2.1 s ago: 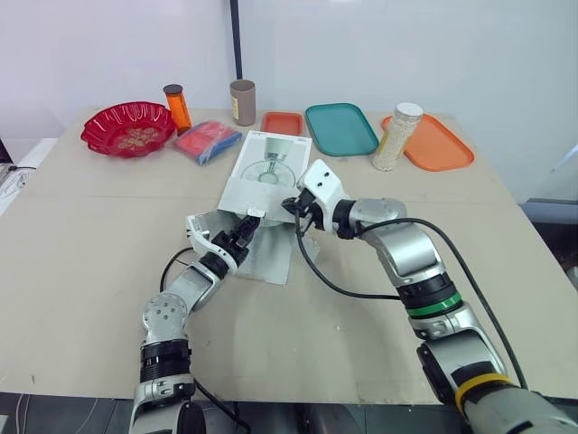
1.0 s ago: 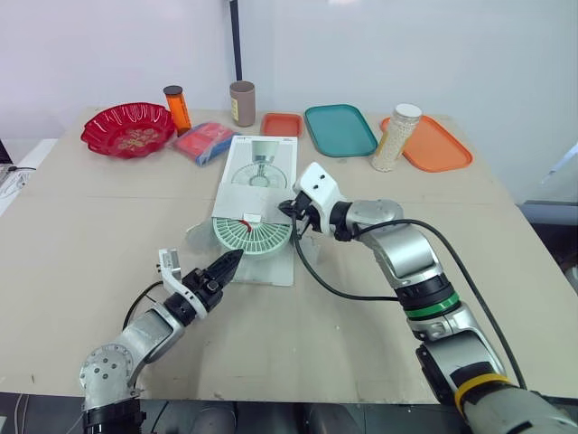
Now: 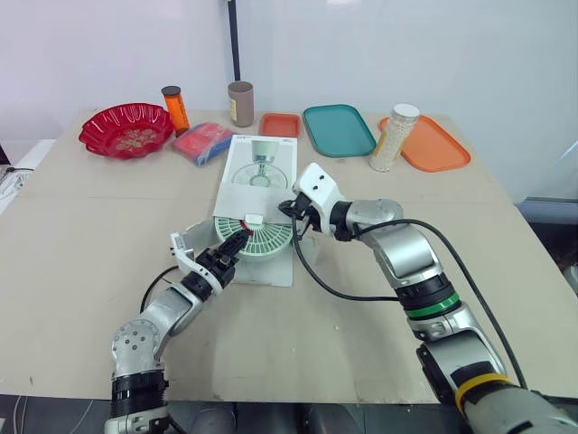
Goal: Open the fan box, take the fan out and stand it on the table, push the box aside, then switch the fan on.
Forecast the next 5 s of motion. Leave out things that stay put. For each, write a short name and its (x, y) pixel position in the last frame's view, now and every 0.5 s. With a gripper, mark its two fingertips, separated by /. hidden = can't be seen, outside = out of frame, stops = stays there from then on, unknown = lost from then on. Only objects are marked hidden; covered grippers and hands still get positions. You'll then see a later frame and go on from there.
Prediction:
mint green desk fan: (254, 224) (246, 244) (242, 256) (242, 256) (242, 256) (242, 256) (245, 257) (245, 263) (243, 271) stops
left gripper: (247, 230)/(249, 233) (247, 255)/(248, 258) (235, 272)/(236, 275) (206, 274)/(207, 277) (195, 265)/(195, 268) (204, 253)/(201, 258) (217, 255)/(212, 264) (223, 260)/(217, 271) (224, 267)/(218, 277) (206, 274)/(202, 281) (178, 273)/(178, 282)

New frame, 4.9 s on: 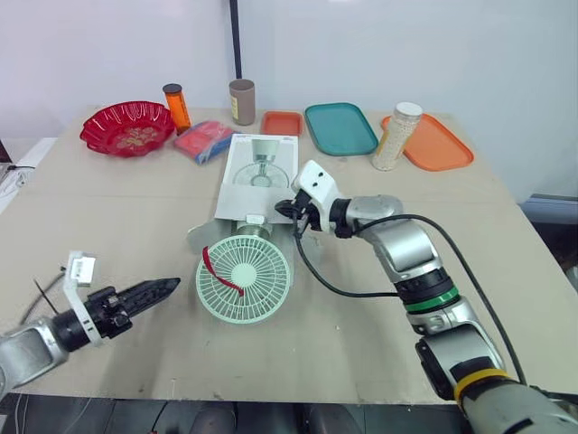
mint green desk fan: (244, 274) (244, 274) (244, 274) (244, 274) (244, 274) (244, 274) (243, 274) (240, 277) (230, 272) (206, 222) (140, 191)
left gripper: (181, 279)/(178, 282) (167, 249)/(180, 280) (177, 251)/(185, 287) (198, 257)/(198, 288) (213, 258)/(211, 283) (219, 267)/(215, 285) (223, 271)/(216, 286) (219, 270)/(211, 291) (203, 263)/(199, 301) (163, 220)/(196, 248) (93, 193)/(133, 217)
right gripper: (275, 208)/(277, 205) (297, 223)/(299, 219) (313, 243)/(314, 240) (317, 254)/(317, 250) (316, 254)/(317, 250) (316, 253)/(317, 249) (315, 252)/(316, 249) (312, 255)/(312, 251) (309, 255)/(310, 251) (294, 254)/(295, 250) (288, 249)/(289, 245)

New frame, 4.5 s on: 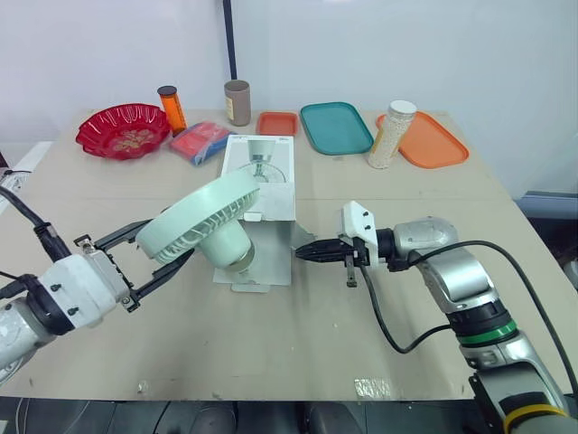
mint green desk fan: (206, 222) (140, 191) (75, 160) (59, 186) (62, 188) stops
left gripper: (163, 220)/(196, 248) (93, 193)/(133, 217) (23, 167)/(70, 185) (4, 187)/(44, 204) (9, 189)/(64, 208) (14, 190)/(79, 211) outside outside (173, 255)/(206, 280) (173, 261)/(205, 287) (172, 267)/(203, 292)
right gripper: (294, 254)/(295, 250) (288, 249)/(289, 245) (282, 243)/(283, 240) (258, 220)/(260, 216) (257, 226)/(258, 223) (255, 232)/(256, 228) (254, 235)/(255, 231) (262, 230)/(264, 224) (269, 224)/(273, 215) (268, 221)/(281, 199) (275, 213)/(295, 189)

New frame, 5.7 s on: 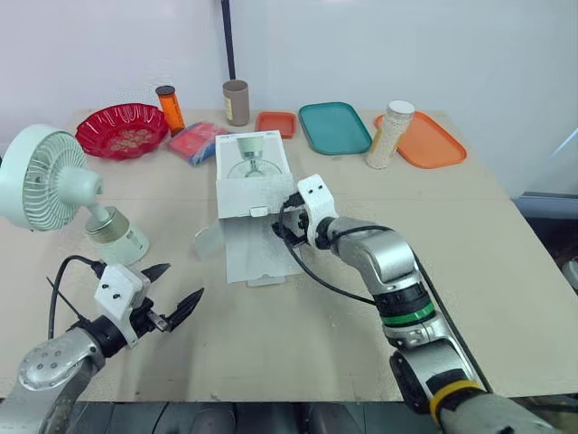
white cardboard fan box: (256, 206) (252, 208) (332, 217) (413, 225) (411, 222) stops
left gripper: (171, 264)/(204, 288) (170, 270)/(203, 294) (188, 264)/(216, 289) (206, 258)/(229, 285) (206, 262)/(228, 291) (199, 261)/(222, 289) (167, 282)/(199, 307) (122, 295)/(155, 317) (67, 288)/(90, 308) (11, 282)/(25, 298) (5, 250)/(36, 268)
right gripper: (272, 225)/(284, 203) (279, 220)/(284, 213) (360, 232)/(365, 227) (440, 244)/(447, 240) (415, 253)/(446, 231) (394, 263)/(418, 222) (337, 246)/(355, 205) (291, 234)/(304, 195) (275, 240)/(284, 200) (259, 245)/(264, 204) (256, 249)/(260, 208)

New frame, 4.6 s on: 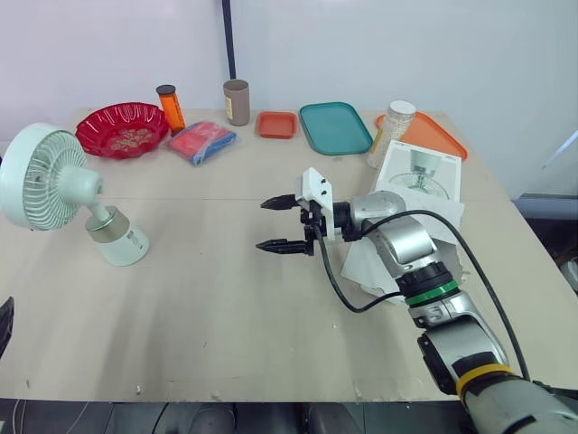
mint green desk fan: (65, 192) (65, 192) (65, 192) (68, 193) (77, 194) (122, 188) (167, 181) (212, 175) (211, 175) (211, 175) (216, 178)
left gripper: (0, 280)/(12, 297) (7, 242)/(42, 260) (14, 203)/(72, 224) (27, 192)/(69, 206) (41, 199)/(86, 207) (88, 191)/(129, 199) (136, 183)/(172, 191) (184, 175)/(215, 184) (184, 175)/(214, 184) (182, 174)/(220, 187) (152, 177)/(199, 196)
right gripper: (256, 246)/(260, 205) (256, 250)/(261, 209) (256, 253)/(261, 212) (257, 255)/(263, 214) (257, 257)/(263, 215) (243, 237)/(255, 203) (228, 218)/(248, 190) (214, 199)/(240, 177) (223, 195)/(236, 185) (226, 193)/(235, 186) (231, 195)/(240, 187)

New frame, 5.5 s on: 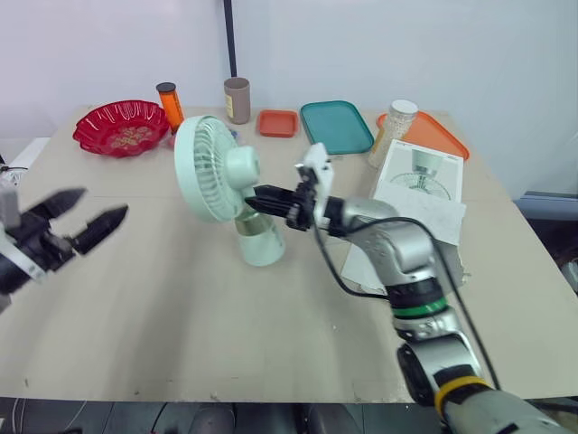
mint green desk fan: (227, 185) (248, 235) (264, 247) (274, 250) (274, 250) (275, 250) (275, 250) (271, 249) (268, 247) (254, 231) (234, 205)
left gripper: (86, 189)/(128, 206) (177, 253)/(192, 266) (230, 276)/(231, 280) (248, 278)/(249, 282) (261, 282)/(262, 286) (264, 282)/(265, 286) (264, 282)/(265, 286) (250, 274)/(251, 277) (237, 266)/(238, 269) (219, 267)/(221, 270) (200, 274)/(201, 277)
right gripper: (245, 200)/(252, 189) (268, 248)/(275, 235) (279, 261)/(287, 247) (287, 263)/(293, 249) (287, 263)/(294, 249) (289, 264)/(295, 250) (289, 264)/(295, 250) (286, 262)/(293, 248) (282, 260)/(290, 247) (268, 244)/(277, 232) (248, 219)/(256, 208)

